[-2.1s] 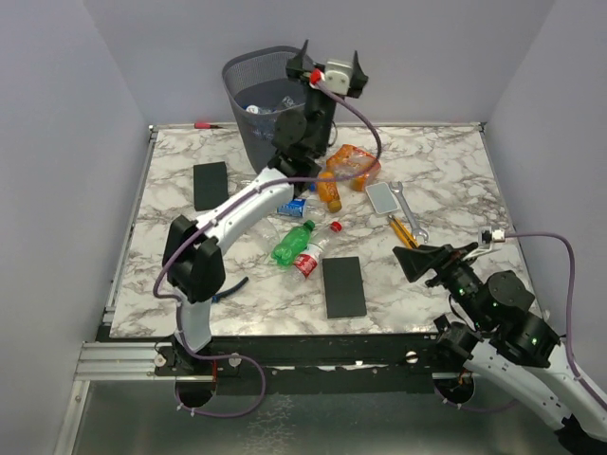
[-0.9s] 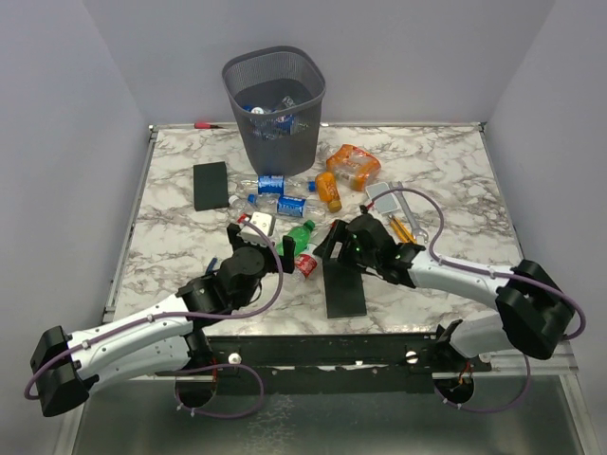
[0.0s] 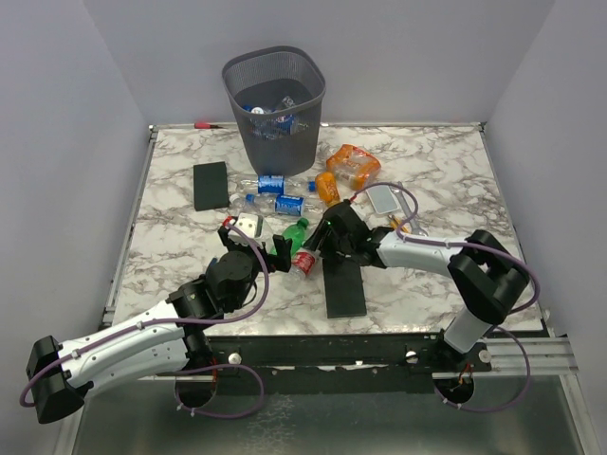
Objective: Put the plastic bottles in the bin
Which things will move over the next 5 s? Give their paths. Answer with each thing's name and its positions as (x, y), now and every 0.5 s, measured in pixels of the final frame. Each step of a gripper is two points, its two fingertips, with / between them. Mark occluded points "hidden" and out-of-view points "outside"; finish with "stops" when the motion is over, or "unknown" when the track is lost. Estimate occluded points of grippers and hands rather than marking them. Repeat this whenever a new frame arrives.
clear bottle with red cap and label: (312, 250) (323, 233) (339, 251) (337, 256) (334, 256) (338, 245) (341, 241) (347, 241) (347, 239) (336, 214) (309, 136)
robot's left gripper: (256, 233)/(291, 239) (255, 232)/(289, 238) (287, 201)/(315, 212) (328, 204)/(345, 215) (337, 212)/(341, 216) (334, 197)/(339, 200) (333, 190)/(342, 195) (346, 189)/(354, 190) (349, 195)/(354, 196) (332, 173)/(339, 176) (289, 84)/(301, 86)
robot's right gripper: (306, 246)/(320, 253) (324, 231)/(334, 233) (341, 252)/(347, 246) (340, 259)/(344, 252) (337, 261)/(343, 250) (333, 266)/(343, 250) (336, 263)/(341, 254) (344, 262)/(351, 253) (343, 268)/(356, 251) (340, 256)/(357, 236) (381, 253)/(396, 231)

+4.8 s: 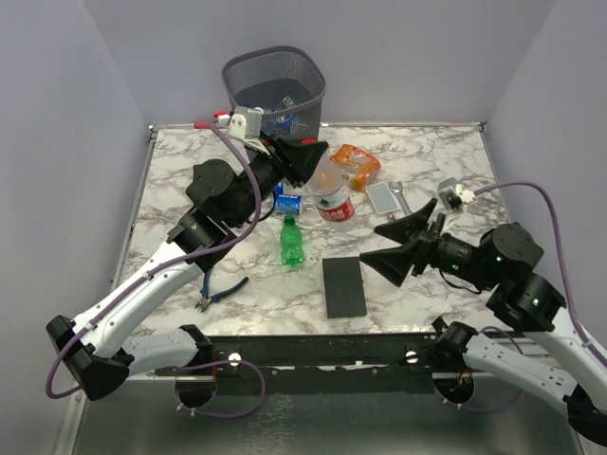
clear bottle with red cap and label: (328, 188) (291, 95) (281, 67) hidden hidden hidden (303, 106) stops
robot's left gripper: (316, 139)/(325, 141) (253, 35)/(267, 34) (262, 15)/(273, 14) (290, 50)/(301, 51) (302, 65)/(317, 68) (274, 41)/(308, 41) (227, 75)/(265, 70) (223, 200)/(254, 196) (225, 219)/(255, 213) stops
robot's right gripper: (361, 253)/(374, 228) (386, 253)/(404, 241) (389, 250)/(411, 242) (388, 251)/(410, 244) (386, 252)/(409, 245) (381, 251)/(406, 245) (383, 228)/(414, 226) (352, 220)/(383, 223) (326, 199)/(353, 202) (325, 203)/(343, 204) (331, 209)/(343, 209)

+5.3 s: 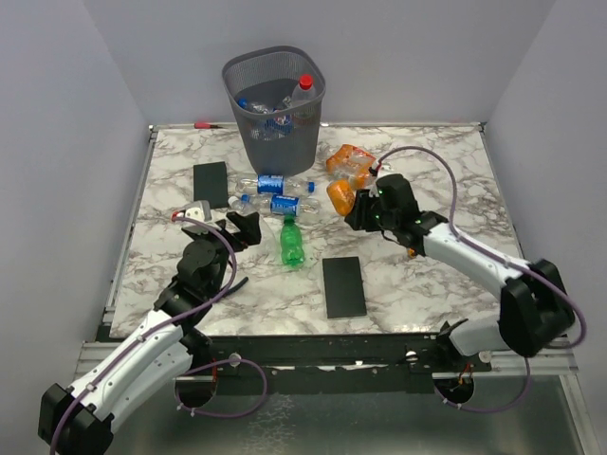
small orange bottle: (344, 200) (362, 227) (332, 244) (333, 223) (328, 223) (325, 224) (292, 150) (247, 52) hidden hidden (274, 117)
robot's left gripper: (228, 219)/(258, 213) (268, 223)/(295, 227) (292, 213)/(314, 222) (301, 199)/(314, 202) (320, 214)/(333, 220) (321, 212)/(329, 215) (302, 185)/(314, 190) (227, 48)/(253, 41) (236, 49)/(259, 45) (229, 50)/(266, 42) (225, 115)/(265, 106)
robot's right gripper: (347, 220)/(359, 218) (371, 245)/(384, 241) (349, 259)/(359, 249) (342, 245)/(352, 236) (331, 247)/(339, 240) (328, 250)/(338, 241) (337, 243)/(354, 219) (360, 250)/(382, 237) (363, 264)/(386, 258) (362, 266)/(385, 260) (339, 268)/(365, 262)

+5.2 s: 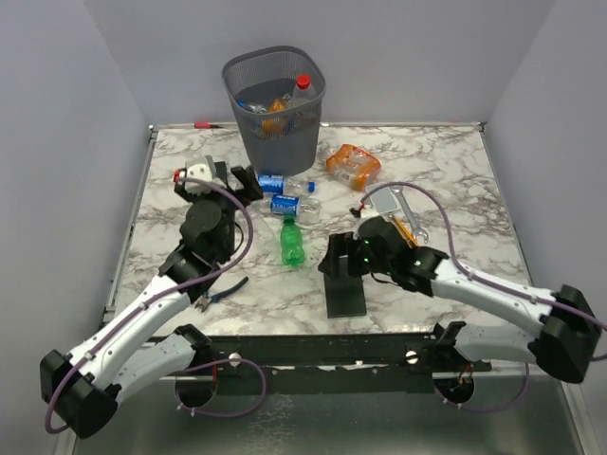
green bottle: (291, 242) (291, 242) (299, 241) (317, 238) (336, 236) (340, 238) (341, 238) (331, 217) (302, 155) hidden hidden
robot's left gripper: (215, 175)/(251, 165) (206, 226)/(237, 216) (209, 226)/(240, 216) (211, 225)/(241, 215) (252, 201)/(276, 204) (329, 193)/(341, 203) (340, 208)/(346, 213) (339, 209)/(344, 213) (260, 84)/(273, 86) (231, 34)/(243, 33) (252, 35)/(263, 34)
robot's right gripper: (320, 266)/(348, 260) (279, 247)/(308, 245) (283, 253)/(306, 252) (294, 258)/(312, 256) (329, 251)/(343, 240) (334, 258)/(344, 245) (334, 258)/(344, 244) (331, 259)/(348, 239) (366, 249)/(386, 232) (372, 263)/(393, 251) (379, 267)/(400, 257)

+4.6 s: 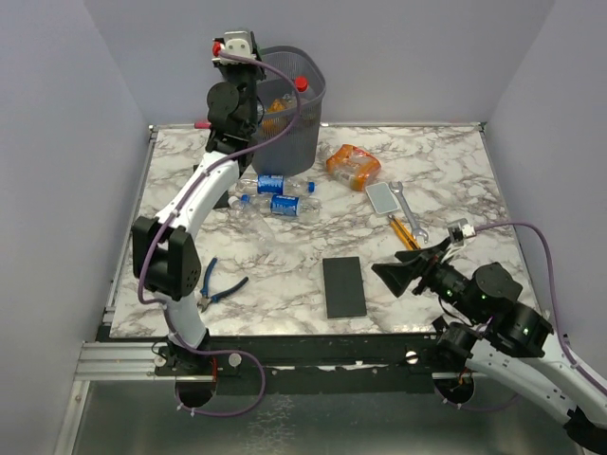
clear bottle with red cap and label: (303, 106) (302, 106) (300, 108) (298, 110) (298, 110) (298, 110) hidden (282, 105) (283, 111) (284, 118) (285, 123)
small orange bottle: (274, 117) (274, 117) (277, 121) (280, 124) hidden (283, 124) (286, 124) hidden hidden hidden hidden
green bottle: hidden hidden hidden (276, 102) hidden (271, 125) hidden (268, 125) (266, 127) (264, 129) (262, 131)
robot's left gripper: (237, 32)/(248, 32) (254, 41)/(264, 40) (244, 43)/(268, 38) (222, 25)/(256, 9) (236, 22)/(277, 2) (259, 69)/(291, 60) (282, 88)/(293, 86) (263, 90)/(272, 88) (260, 90)/(268, 87) (251, 91)/(276, 83) (243, 55)/(245, 55)
robot's right gripper: (374, 263)/(395, 252) (379, 267)/(400, 257) (381, 264)/(402, 256) (383, 262)/(405, 255) (386, 261)/(408, 257) stops

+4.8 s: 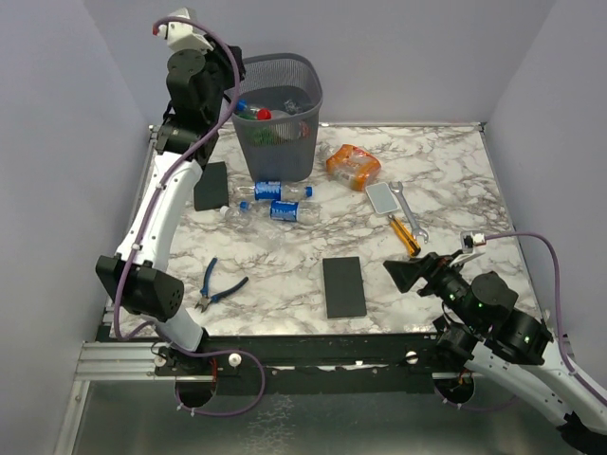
large crushed bottle with orange label: (352, 166) (352, 166) (352, 166) (352, 166) (351, 166) (345, 171) (342, 174) (339, 177) (335, 182) (350, 171) (358, 220)
small grey and white flat box: (381, 198) (381, 198) hidden (381, 198) (381, 199) (378, 205) (375, 209) (373, 212) (373, 212) (373, 212) hidden
robot's left gripper: (229, 53)/(238, 49) (230, 116)/(246, 112) (224, 213)/(248, 206) (238, 233)/(264, 226) (238, 233)/(264, 226) (239, 233)/(264, 226) (238, 234)/(264, 228) (229, 231)/(258, 227) (229, 232)/(258, 227) (234, 226)/(260, 219) (292, 210)/(307, 208)
robot's right gripper: (386, 260)/(409, 258) (373, 240)/(406, 242) (352, 184)/(382, 190) (363, 141)/(387, 151) (353, 157)/(373, 167) (349, 174)/(364, 186) (349, 158)/(372, 167) (343, 173)/(359, 177) (346, 176)/(353, 178) (367, 168)/(374, 170) (378, 217)/(383, 215)

